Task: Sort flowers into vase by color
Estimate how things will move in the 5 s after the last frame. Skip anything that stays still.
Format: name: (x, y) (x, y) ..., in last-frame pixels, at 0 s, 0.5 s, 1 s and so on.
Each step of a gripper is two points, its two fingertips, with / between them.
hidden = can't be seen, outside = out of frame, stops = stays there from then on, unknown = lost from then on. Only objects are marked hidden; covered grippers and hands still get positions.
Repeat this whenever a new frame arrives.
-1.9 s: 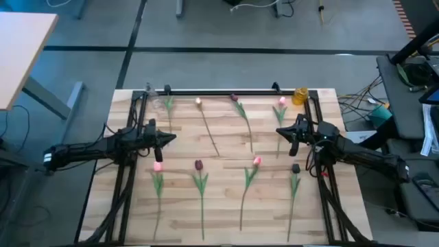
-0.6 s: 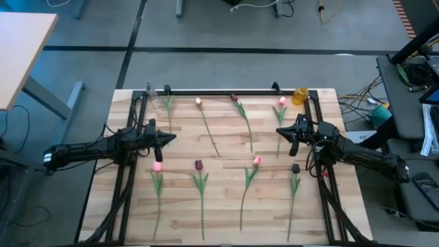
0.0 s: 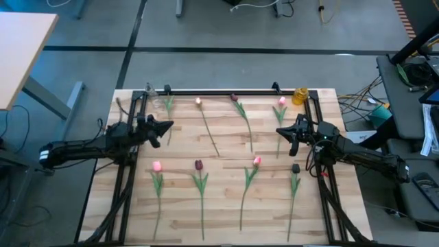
pink tulip without leaves: (207, 126) (207, 126) (207, 126) (207, 126) (207, 126) (207, 126) (205, 116) (203, 106) (180, 87) (156, 72) (141, 65)
robot's left gripper: (175, 123)/(175, 123) (198, 122)/(198, 122) (205, 115)/(205, 115) (202, 105)/(206, 104) (200, 107)/(205, 105) (198, 106)/(202, 105) (200, 107)/(203, 106) (204, 100)/(204, 100) (187, 72)/(187, 72) (150, 50)/(150, 50) (136, 46)/(136, 46)

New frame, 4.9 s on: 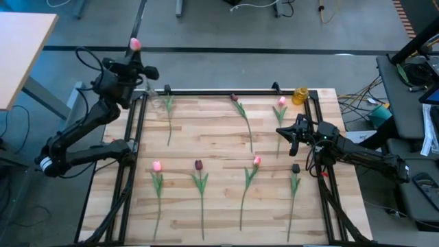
pink tulip without leaves: (141, 65) (141, 63) (145, 71) (150, 80) (153, 83) (153, 83) (153, 82) (153, 81) (152, 78) stops
robot's left gripper: (139, 48)/(139, 48) (138, 45)/(138, 45) (146, 58)/(146, 58) (152, 70)/(154, 71) (146, 75)/(153, 77) (149, 80)/(155, 82) (164, 88)/(165, 89) (165, 57)/(165, 57) (160, 59)/(160, 59) (156, 59)/(156, 59) (188, 90)/(188, 90)
robot's right gripper: (276, 131)/(276, 131) (276, 131)/(276, 131) (276, 131)/(276, 131) (276, 131)/(276, 131) (276, 131)/(276, 131) (276, 131)/(276, 131) (276, 131)/(276, 131) (276, 131)/(276, 131) (276, 131)/(276, 131) (276, 130)/(276, 130) (281, 117)/(281, 117)

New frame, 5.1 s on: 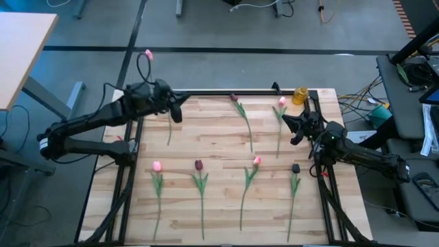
black tulip with leaves: (294, 200) (294, 200) (294, 200) (294, 200) (294, 200) (294, 200) (294, 200) (294, 200) (288, 197) (278, 192) (269, 187)
robot's left gripper: (191, 95)/(191, 95) (196, 99)/(196, 99) (197, 100)/(197, 100) (198, 103)/(198, 103) (199, 103)/(199, 103) (200, 105)/(200, 105) (200, 110)/(200, 110) (200, 113)/(200, 113) (200, 114)/(200, 114) (199, 114)/(199, 114) (199, 117)/(199, 117)
robot's right gripper: (280, 117)/(280, 117) (276, 123)/(276, 122) (278, 120)/(279, 120) (285, 135)/(285, 135) (288, 155)/(289, 155) (291, 179)/(291, 178) (294, 195)/(295, 195) (294, 192)/(300, 192) (295, 189)/(301, 189) (294, 189)/(294, 189) (273, 177)/(273, 177)

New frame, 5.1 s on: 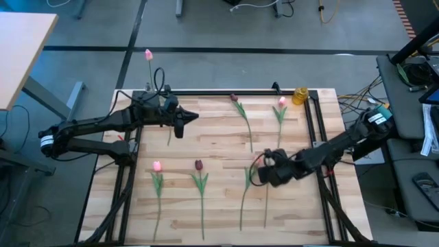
black tulip with leaves: (267, 186) (265, 132) (287, 81) (293, 70) (296, 66) (301, 64) (308, 62) (310, 62) (309, 65) (307, 69) (303, 71)
robot's left gripper: (199, 116)/(199, 116) (199, 112)/(199, 112) (199, 111)/(199, 111) (199, 110)/(199, 110) stops
robot's right gripper: (268, 172)/(268, 172) (265, 119)/(265, 119) (290, 75)/(290, 75) (298, 62)/(298, 62) (299, 60)/(299, 60) (302, 59)/(302, 59) (311, 59)/(311, 59) (313, 59)/(313, 59) (312, 62)/(313, 62) (310, 67)/(315, 67) (302, 75)/(306, 74)

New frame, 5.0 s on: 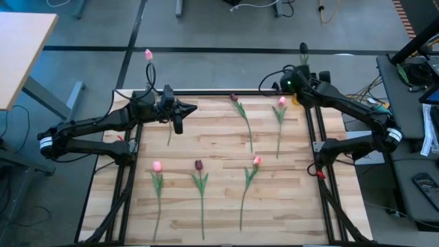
robot's left gripper: (197, 108)/(197, 108) (198, 112)/(198, 112) (198, 115)/(198, 115) (198, 113)/(198, 113) (208, 138)/(208, 138) (200, 138)/(200, 138) (165, 62)/(165, 62) (165, 57)/(165, 57) (206, 93)/(206, 93) (208, 107)/(208, 107) (208, 119)/(208, 119)
robot's right gripper: (302, 75)/(306, 74) (290, 93)/(290, 93) (292, 106)/(292, 106) (283, 122)/(283, 122) (282, 123)/(282, 123) (280, 122)/(280, 122) (277, 121)/(277, 121) (275, 119)/(275, 119) (272, 122)/(272, 122) (272, 123)/(272, 123) (272, 135)/(275, 134)

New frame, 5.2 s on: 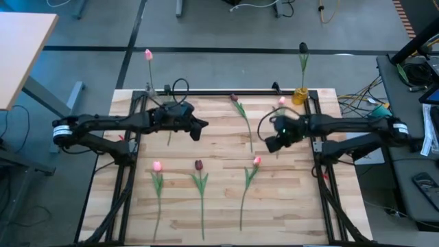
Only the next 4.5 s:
pink tulip with leaves: (280, 126) (280, 126) (280, 126) (280, 126) (276, 120) (270, 110) (263, 101) (257, 97) stops
robot's left gripper: (209, 124)/(209, 124) (208, 131)/(208, 131) (210, 129)/(210, 129) (210, 126)/(210, 126) (210, 127)/(210, 127) (210, 126)/(210, 126) (213, 117)/(213, 117) (231, 104)/(231, 105) (255, 102)/(254, 105) (254, 100)/(254, 103)
robot's right gripper: (269, 147)/(273, 146) (263, 173)/(269, 173) (270, 135)/(277, 135) (278, 112)/(285, 112) (276, 117)/(282, 116) (278, 111)/(278, 111) (261, 92)/(262, 92) (254, 90)/(254, 90) stops

